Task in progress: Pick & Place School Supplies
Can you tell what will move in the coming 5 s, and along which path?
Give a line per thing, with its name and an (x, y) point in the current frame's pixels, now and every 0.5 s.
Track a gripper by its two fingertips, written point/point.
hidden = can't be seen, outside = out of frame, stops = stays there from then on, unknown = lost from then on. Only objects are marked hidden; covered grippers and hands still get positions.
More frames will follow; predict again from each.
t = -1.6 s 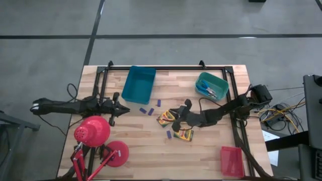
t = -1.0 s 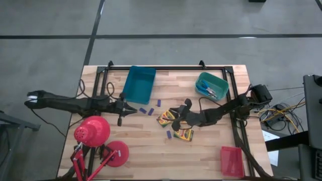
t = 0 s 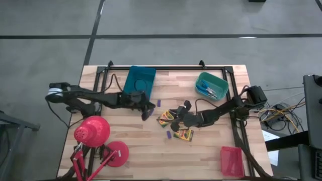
robot's left gripper: (155, 105)/(156, 106) (155, 103)/(156, 104) (155, 103)/(156, 104) (155, 103)/(156, 104) (155, 104)/(155, 105) (154, 104)/(156, 108) (154, 103)/(156, 106) (156, 103)/(158, 106) (157, 104)/(158, 108) (157, 110)/(159, 113) (154, 116)/(157, 119)

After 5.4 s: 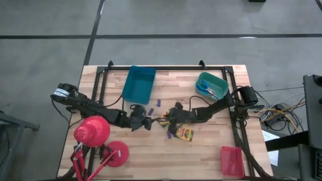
yellow crayon box: (166, 119) (166, 119) (166, 118) (165, 120) (164, 121) (163, 124) (163, 126) stops
robot's right gripper: (163, 118)/(164, 117) (165, 119)/(166, 118) (166, 121)/(166, 120) (159, 123)/(159, 122) (160, 129)/(160, 128) (162, 137)/(162, 136) (161, 134)/(161, 132) (155, 133)/(155, 131) (164, 127)/(165, 125) (168, 126)/(169, 125) (167, 126)/(167, 125)

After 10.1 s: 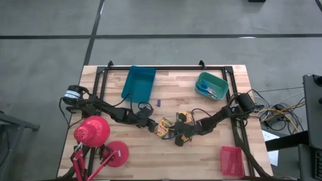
yellow crayon box: (164, 127) (165, 128) (165, 128) (165, 128) (165, 128) (165, 128) (165, 126) (162, 118) (159, 111) (154, 99) (142, 82)
robot's left gripper: (155, 122)/(158, 124) (157, 123)/(160, 125) (161, 127)/(164, 130) (161, 127)/(163, 129) (162, 128)/(162, 129) (162, 128)/(163, 129) (162, 127)/(163, 128) (164, 125)/(165, 125) (164, 119)/(165, 120) (153, 100)/(154, 100) (138, 79)/(139, 79)

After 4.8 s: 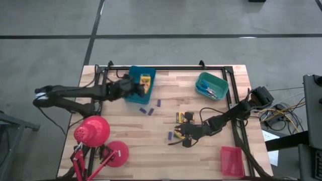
yellow crayon box: (145, 84) (137, 80) (141, 86) stops
robot's left gripper: (143, 83)/(144, 84) (136, 79)/(137, 79) (140, 84)/(141, 85) (141, 84)/(142, 84) (140, 84)/(143, 85) (139, 76)/(143, 78) (152, 76)/(155, 78) (161, 92)/(163, 96) (158, 103)/(160, 109) (153, 107)/(155, 112) (154, 110)/(156, 115)
robot's right gripper: (174, 130)/(175, 128) (175, 129)/(175, 128) (175, 129)/(175, 128) (175, 129)/(175, 127) (175, 129)/(175, 127) (175, 129)/(175, 127) (175, 127)/(175, 126) (175, 124)/(175, 123) (183, 120)/(184, 119) (186, 119)/(187, 118) (186, 117)/(187, 116)

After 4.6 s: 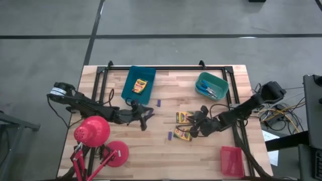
yellow crayon box: (185, 118) (181, 117) (178, 116) (172, 116) (171, 116) (171, 116) (171, 116) (171, 115) (173, 112) (174, 110) (175, 110)
robot's right gripper: (186, 119)/(187, 117) (186, 118)/(187, 117) (178, 117)/(179, 116) (172, 116)/(173, 115) (171, 116)/(172, 115) (167, 123)/(167, 122) (165, 124)/(166, 123) (163, 123)/(163, 121) (164, 116)/(165, 115) (164, 111)/(165, 110) (167, 109)/(168, 107)

